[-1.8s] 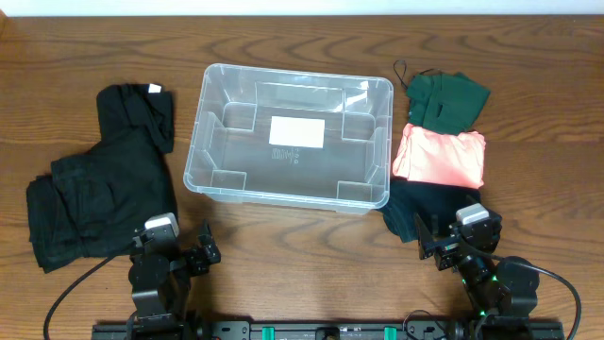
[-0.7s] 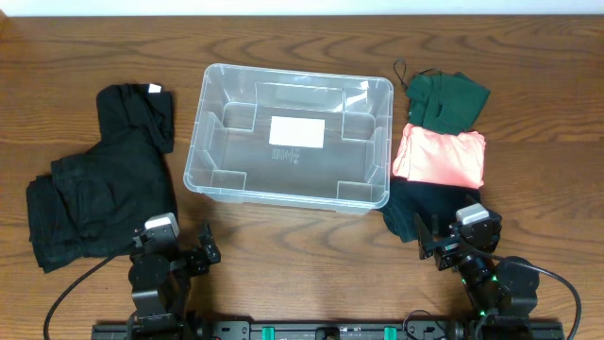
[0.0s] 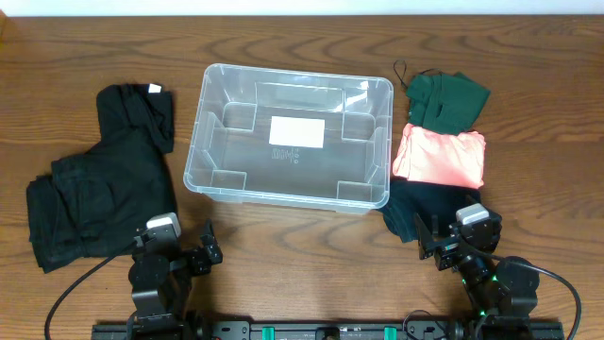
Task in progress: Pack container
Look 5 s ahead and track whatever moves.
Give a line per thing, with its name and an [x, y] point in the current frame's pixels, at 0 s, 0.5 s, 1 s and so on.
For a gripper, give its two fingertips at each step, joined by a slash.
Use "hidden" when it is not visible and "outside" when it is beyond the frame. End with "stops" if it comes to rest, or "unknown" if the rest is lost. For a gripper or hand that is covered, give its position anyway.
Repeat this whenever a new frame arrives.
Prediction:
large black folded garment: [104, 198] [104, 198] [104, 197] [105, 196] [105, 195] [105, 194] [107, 191] [91, 161] [179, 83] [275, 100] [314, 133]
robot's left gripper: [164, 228]/[209, 220] [129, 199]/[179, 183] [78, 199]/[116, 159] [71, 256]/[76, 209] [73, 262]/[81, 218] [81, 264]/[89, 221] [85, 228]/[85, 225] [65, 169]/[66, 165] [168, 100]/[171, 100] [278, 98]/[281, 97] [310, 133]/[313, 131]

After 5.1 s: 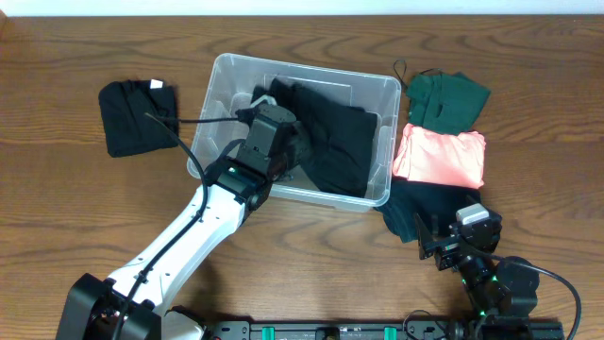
large black folded garment: [319, 140] [307, 147] [304, 147] [304, 147] [304, 147] [304, 147] [304, 147] [304, 147] [303, 147] [298, 147] [293, 147]
small black garment with white tag: [139, 117] [139, 117] [139, 117] [139, 117] [141, 115] [142, 112] [135, 80] [224, 67] [279, 105] [268, 126] [263, 125]
robot's left gripper: [304, 140]/[307, 138] [197, 121]/[232, 97] [90, 147]/[116, 115] [100, 165]/[113, 135] [110, 146]/[124, 121] [133, 133]/[133, 131] [103, 97]/[103, 96] [211, 85]/[212, 86] [267, 116]/[268, 116] [244, 135]/[252, 133] [183, 110]/[215, 100]

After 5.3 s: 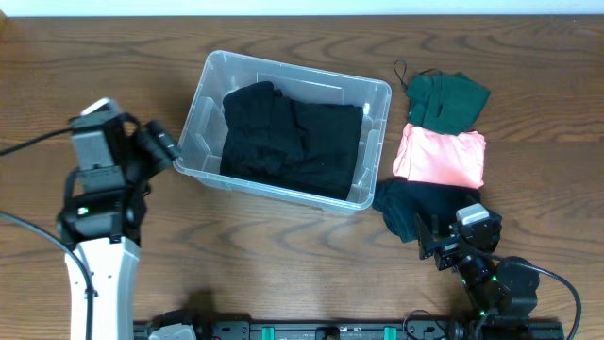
green folded garment: [446, 102] [446, 102] [446, 102] [446, 102] [446, 102] [446, 102] [436, 102] [396, 75] [351, 80] [313, 121] [326, 124]
robot's left gripper: [118, 155]/[156, 131] [64, 197]/[101, 157] stops
robot's right gripper: [417, 214]/[464, 198] [421, 208]/[471, 193] [416, 197]/[460, 181] [423, 121]/[469, 117] [478, 85]/[512, 106] [468, 101]/[486, 123] [443, 106]/[449, 113] [459, 41]/[460, 42] [331, 82]/[333, 82] [327, 116]/[329, 116] [336, 113]/[360, 117]

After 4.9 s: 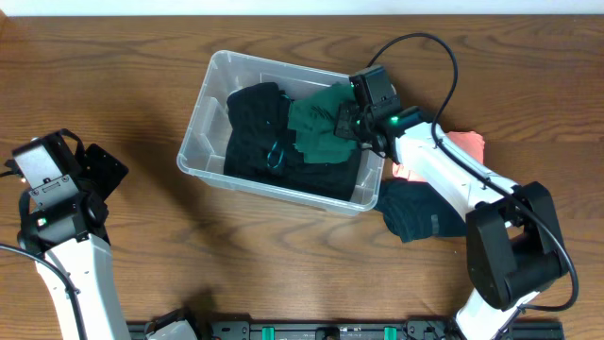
small black garment with white tag: [266, 126] [268, 126] [268, 126] [268, 126] [268, 126] [268, 126] [268, 126] [267, 128] [266, 131] [263, 137] [262, 138]
pink folded garment: [440, 157] [440, 157] [440, 157] [437, 157] [431, 150] [433, 111] [342, 81] [275, 98] [253, 129] [240, 158] [239, 161]
robot's right gripper: [339, 119]/[349, 122] [364, 71]/[405, 73] [450, 116]/[490, 139] [453, 150]/[488, 173] [450, 159]/[456, 163] [444, 122]/[444, 122] [371, 64]/[371, 64] [263, 91]/[264, 91] [251, 132]/[252, 132] [257, 156]/[258, 156] [258, 163]/[266, 164]

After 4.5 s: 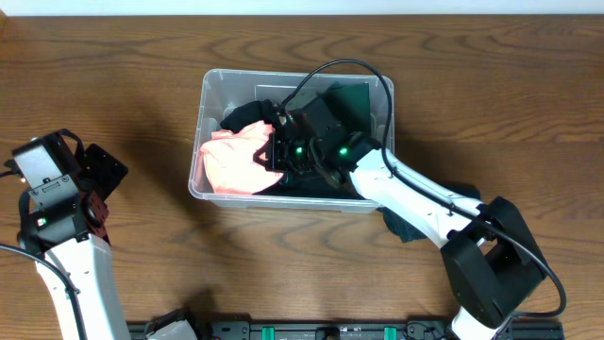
dark navy folded garment: [430, 209] [430, 209] [430, 209] [430, 209] [428, 208] [425, 206] [439, 164] [380, 87] [319, 79] [293, 91] [268, 103]
robot's right gripper: [257, 156]/[258, 156] [259, 162]/[268, 163] [370, 81]/[393, 88] [459, 147]/[489, 173] [460, 202]/[488, 230] [456, 207]/[462, 213] [468, 147]/[468, 147] [425, 70]/[426, 71] [293, 75]/[293, 76] [293, 102]/[300, 108] [308, 107]/[340, 107]

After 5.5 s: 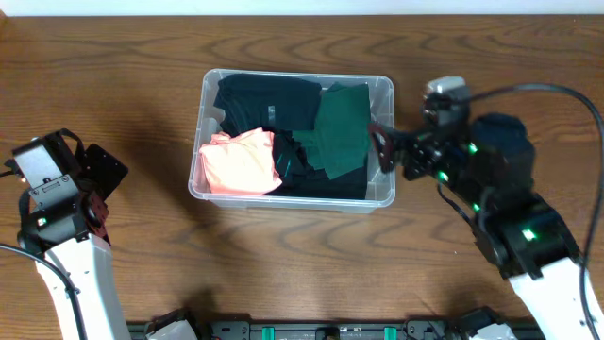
robot's right gripper: [376, 124]/[425, 111] [456, 134]/[519, 136] [491, 168]/[557, 177] [483, 207]/[542, 218] [467, 212]/[522, 220] [448, 215]/[497, 224] [444, 218]/[492, 227] stops

